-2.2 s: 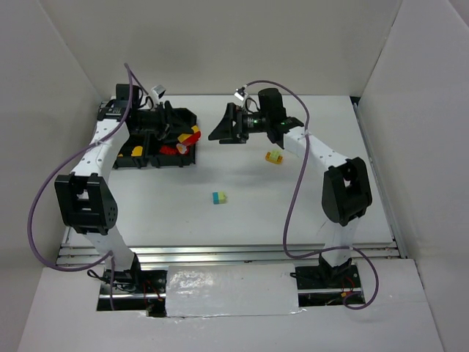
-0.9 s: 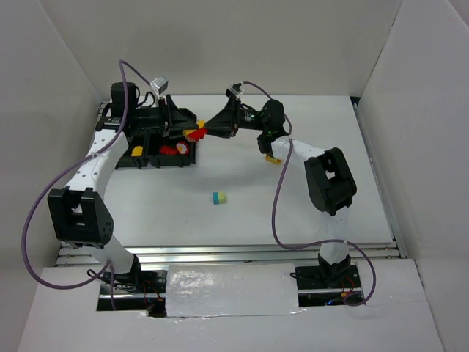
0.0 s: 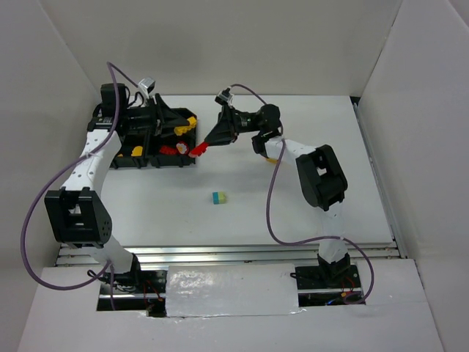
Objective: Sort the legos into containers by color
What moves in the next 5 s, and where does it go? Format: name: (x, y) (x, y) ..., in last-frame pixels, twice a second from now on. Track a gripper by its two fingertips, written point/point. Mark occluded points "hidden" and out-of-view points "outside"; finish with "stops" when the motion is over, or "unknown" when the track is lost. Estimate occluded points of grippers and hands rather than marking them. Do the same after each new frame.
red lego brick: (199, 150) (189, 141) (194, 145) (184, 141) (181, 147) stops
long yellow lego brick: (185, 126) (158, 122) (127, 135) (128, 145) (128, 145) (124, 143) (124, 145) (123, 148) stops
robot's left gripper: (187, 128)/(189, 123) (146, 124)/(150, 118) (124, 139)/(130, 131) (127, 148)/(133, 140) (126, 148)/(131, 140) (117, 139)/(123, 131) (114, 143)/(119, 135) (110, 146)/(122, 129) (123, 138)/(139, 122) (162, 143)/(185, 135) (162, 147)/(184, 140)
robot's right gripper: (204, 142)/(203, 144) (192, 123)/(196, 126) (196, 139)/(203, 141) (186, 136)/(191, 139) (174, 135)/(190, 142) (227, 122)/(247, 125) (249, 151)/(270, 155) (249, 150)/(269, 156) (252, 146)/(274, 150) (265, 145)/(288, 150) (270, 153)/(288, 156)

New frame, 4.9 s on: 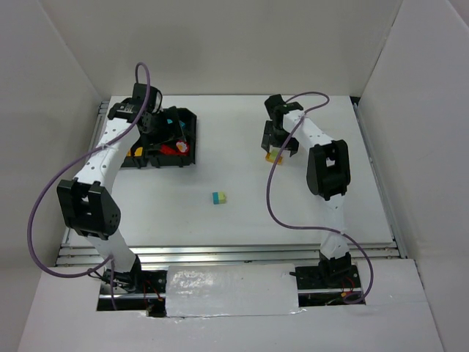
yellow lego brick: (274, 158) (274, 158) (260, 157) (228, 124) (218, 116) (212, 114) (197, 106) (183, 99) (125, 130) (122, 146) hidden
larger lime green lego brick: (275, 154) (275, 154) (262, 153) (233, 123) (224, 116) (222, 117) (222, 119) (221, 121) (233, 117) (237, 122) (229, 120)
robot's left gripper: (162, 147)/(184, 140) (162, 146)/(184, 139) (164, 146)/(186, 140) (173, 127)/(187, 121) (199, 116)/(209, 124) (212, 110)/(219, 120) (216, 114)/(218, 119) (192, 107)/(195, 109) (121, 132)/(128, 126) (116, 147)/(126, 138) (133, 134)/(146, 119)
robot's right gripper: (270, 152)/(291, 155) (270, 155)/(280, 157) (260, 154)/(268, 156) (227, 116)/(232, 122) (218, 112)/(220, 121) (220, 108)/(220, 118) (215, 105)/(215, 115) (218, 116)/(219, 125) (230, 113)/(234, 120) (233, 119)/(238, 126) (230, 118)/(234, 124)

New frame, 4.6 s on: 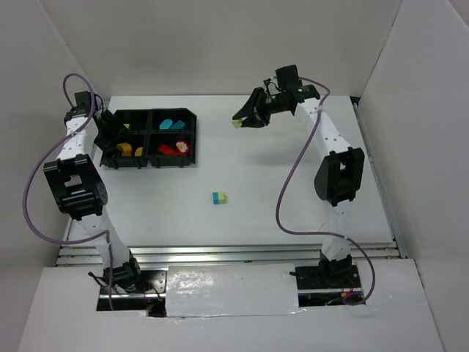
larger lime green lego brick: (237, 122) (228, 119) (222, 118) (223, 120) (223, 117) (222, 112) (221, 109) (194, 95) hidden (128, 121) (124, 125)
robot's left gripper: (114, 148)/(128, 135) (155, 122)/(164, 108) (213, 111)/(209, 107) (210, 98)/(218, 106) (216, 103)/(215, 112) (222, 105)/(221, 115) (224, 109)/(224, 115) (211, 97)/(214, 101) (124, 98)/(137, 93) (114, 115)/(133, 109) (116, 113)/(137, 106)
robot's right gripper: (233, 120)/(238, 126) (226, 116)/(230, 123) (219, 117)/(222, 124) (219, 114)/(222, 123) (219, 113)/(221, 122) (219, 108)/(220, 118) (218, 107)/(219, 117) (221, 101)/(224, 126) (241, 109)/(250, 129) (243, 114)/(258, 129) (235, 133)/(256, 142)

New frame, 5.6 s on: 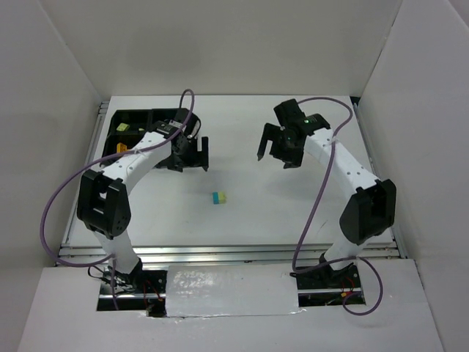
small teal lego brick: (215, 198) (215, 198) (215, 198) (214, 197) hidden hidden hidden hidden hidden (230, 152) (228, 151)
small lime green lego brick: (222, 197) (222, 197) (222, 197) (220, 197) (240, 175) (244, 173) (247, 170) (245, 169) hidden (236, 157) (233, 156)
robot's left gripper: (183, 170)/(206, 169) (197, 185)/(220, 183) (206, 195)/(225, 195) (212, 198)/(223, 197) (237, 164)/(245, 169) (242, 167)/(247, 174) (245, 162)/(251, 170) (244, 162)/(250, 170) (238, 153)/(251, 166) (202, 134)/(214, 136) (222, 146)/(223, 147)
robot's right gripper: (261, 159)/(285, 166) (266, 162)/(290, 171) (261, 164)/(284, 172) (257, 166)/(280, 174) (255, 152)/(270, 168) (246, 152)/(257, 164) (240, 164)/(248, 170) (240, 166)/(245, 169) (232, 162)/(238, 167) (233, 156)/(236, 159) (231, 148)/(231, 149)

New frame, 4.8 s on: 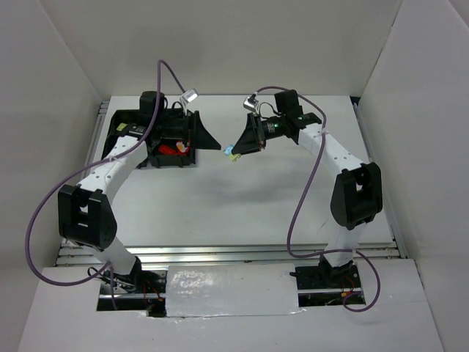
small teal lego brick: (229, 150) (227, 151) (226, 152) (225, 151) (224, 147) (223, 144) (222, 142) (199, 114) (173, 124) (174, 129) (174, 129)
small lime green lego brick: (234, 156) (232, 156) (230, 156) (230, 156) (228, 153) (227, 150) (226, 148) (228, 158) (233, 158) (232, 157) (229, 147)
robot's left gripper: (216, 145)/(221, 146) (228, 149)/(228, 150) (228, 149)/(229, 150) (227, 149)/(227, 149) (226, 146)/(226, 146) (224, 141)/(225, 142) (223, 141)/(224, 141) (202, 114)/(206, 113) (167, 122)/(174, 119) (157, 112)/(176, 104) (166, 105)/(183, 101)
robot's right gripper: (232, 152)/(233, 154) (228, 145)/(228, 146) (227, 151)/(227, 152) (228, 152)/(227, 154) (227, 151)/(227, 155) (226, 152)/(227, 155) (224, 150)/(224, 151) (226, 160)/(228, 162) (229, 160)/(234, 161) (228, 158)/(233, 159) (225, 147)/(230, 150)

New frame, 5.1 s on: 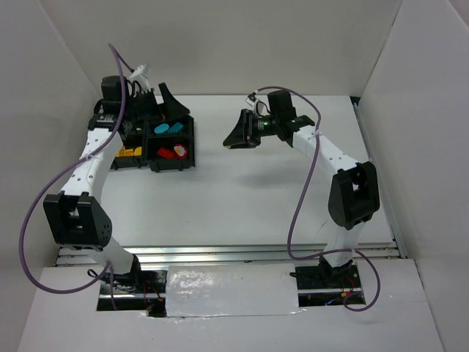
small lime green lego brick: (228, 145) (233, 138) (238, 132) (239, 126) (239, 123) (237, 116) (186, 97) (127, 122) (121, 126) hidden hidden
robot's left gripper: (173, 113)/(189, 110) (212, 122)/(225, 134) (225, 117)/(236, 130) (235, 124)/(241, 133) (234, 120)/(239, 126) (235, 118)/(237, 120) (189, 103)/(194, 103) (116, 122)/(121, 119) (115, 125)/(133, 115) (130, 108)/(151, 100) (158, 132)/(182, 130)
robot's right gripper: (224, 144)/(228, 146) (233, 124)/(237, 132) (233, 129)/(236, 138) (233, 120)/(236, 129) (232, 119)/(235, 128) (229, 109)/(235, 131) (247, 107)/(250, 130) (252, 120)/(263, 138) (261, 123)/(271, 141) (262, 118)/(274, 135) (279, 123)/(298, 136)

